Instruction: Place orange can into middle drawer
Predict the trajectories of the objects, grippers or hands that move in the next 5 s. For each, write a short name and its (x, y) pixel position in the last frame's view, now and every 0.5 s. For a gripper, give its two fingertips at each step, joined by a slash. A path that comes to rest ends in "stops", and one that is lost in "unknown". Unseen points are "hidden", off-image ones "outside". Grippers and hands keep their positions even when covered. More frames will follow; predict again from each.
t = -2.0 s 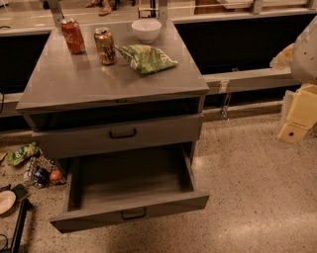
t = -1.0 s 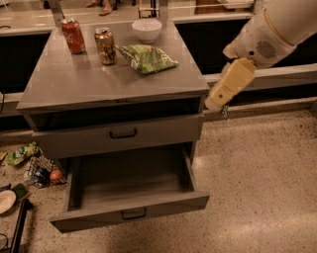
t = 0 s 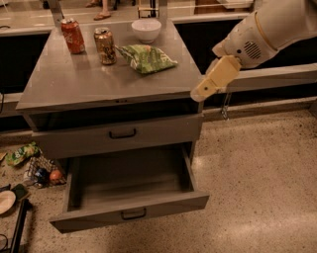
robot gripper: (194, 97)/(213, 50) (165, 76)/(188, 37) (144, 56)/(175, 21) (126, 50)/(153, 19) (109, 43)/(131, 17) (98, 42)/(118, 19) (103, 51)/(120, 30) (98, 59)/(116, 38) (92, 59)/(110, 39) (89, 57)/(104, 38) (90, 52)/(98, 40)

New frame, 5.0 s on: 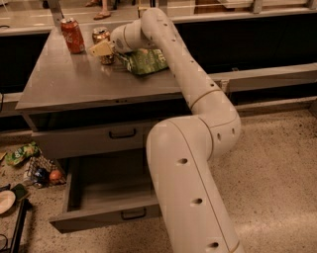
orange can: (104, 46) (102, 40) (100, 34) (112, 37) (124, 41) (135, 47) (146, 60) (138, 82) (126, 114) (121, 129) (121, 137)
robot gripper: (90, 52)/(98, 40) (88, 45)/(97, 33) (87, 38)/(95, 26) (98, 41)/(106, 29) (109, 43)/(117, 31) (119, 50)/(127, 36) (129, 62)/(138, 47) (123, 84)/(130, 71) (112, 118)/(120, 104) (107, 134)/(114, 118) (107, 143)/(114, 127)

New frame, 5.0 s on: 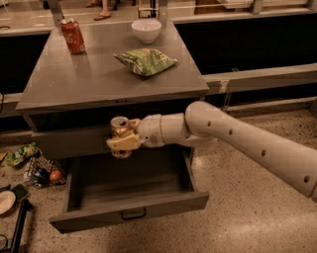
orange can: (121, 137) (125, 152) (129, 164) (130, 170) (129, 173) (126, 174) (123, 174) (119, 178) (118, 180) (117, 182) (117, 183)
robot gripper: (107, 143)/(114, 127) (112, 158)/(119, 141) (116, 169)/(123, 153) (117, 174)/(124, 160) (116, 177)/(123, 163) (115, 179)/(120, 165) (112, 181)/(117, 166) (109, 185)/(114, 170) (108, 187)/(112, 172) (108, 191)/(115, 171) (110, 199)/(124, 161)

